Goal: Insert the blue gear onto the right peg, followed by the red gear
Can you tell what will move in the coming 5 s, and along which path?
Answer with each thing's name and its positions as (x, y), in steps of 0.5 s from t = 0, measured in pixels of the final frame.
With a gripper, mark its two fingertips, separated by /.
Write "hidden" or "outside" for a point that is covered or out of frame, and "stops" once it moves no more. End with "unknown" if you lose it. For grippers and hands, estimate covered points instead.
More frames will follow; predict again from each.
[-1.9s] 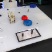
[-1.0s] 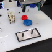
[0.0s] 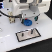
blue gear: (28, 23) (28, 23) (28, 23) (30, 22) (31, 21) (33, 20) (33, 22) (33, 27) (33, 29) (33, 32) (32, 33)
robot gripper: (23, 23)/(36, 21) (23, 25)/(35, 22) (24, 25)/(34, 23) (25, 24)/(34, 22) (26, 23)/(36, 21) (27, 23)/(38, 21) (28, 25)/(39, 23) (28, 30)/(39, 27) (28, 32)/(39, 30) (27, 35)/(38, 32) (27, 36)/(39, 33)

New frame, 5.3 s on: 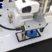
red gear: hidden hidden (25, 18) (25, 18) (25, 18) (25, 18) (25, 18) (26, 17) (27, 16) (29, 15) (30, 15)
robot gripper: (26, 35)/(41, 32) (27, 28)/(42, 25) (26, 21)/(40, 19) (23, 18)/(36, 16) (20, 18)/(33, 16) (20, 19)/(31, 17) (21, 19)/(30, 18) (22, 19)/(29, 18) (23, 17)/(30, 16) (25, 17)/(32, 15) (26, 17)/(34, 16)

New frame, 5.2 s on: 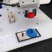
red gear: (31, 15) (33, 19) (34, 24) (35, 28) (35, 28) (34, 28) (33, 28) (33, 28) (33, 27) (33, 29) (33, 29)
robot gripper: (26, 17)/(34, 16) (28, 21)/(37, 19) (30, 26)/(38, 24) (30, 30)/(39, 28) (30, 30)/(39, 29) (30, 30)/(38, 28) (29, 30)/(38, 28) (29, 30)/(38, 28) (29, 29)/(38, 28) (28, 31)/(37, 29) (28, 31)/(37, 29)

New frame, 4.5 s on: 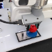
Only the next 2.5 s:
red gear: (33, 29) (33, 29) (32, 29) (33, 29) (33, 29) (32, 31)
robot gripper: (28, 31)/(37, 29) (28, 31)/(37, 29) (28, 31)/(37, 29) (28, 31)/(37, 29) (28, 31)/(37, 29) (28, 33)/(36, 31)

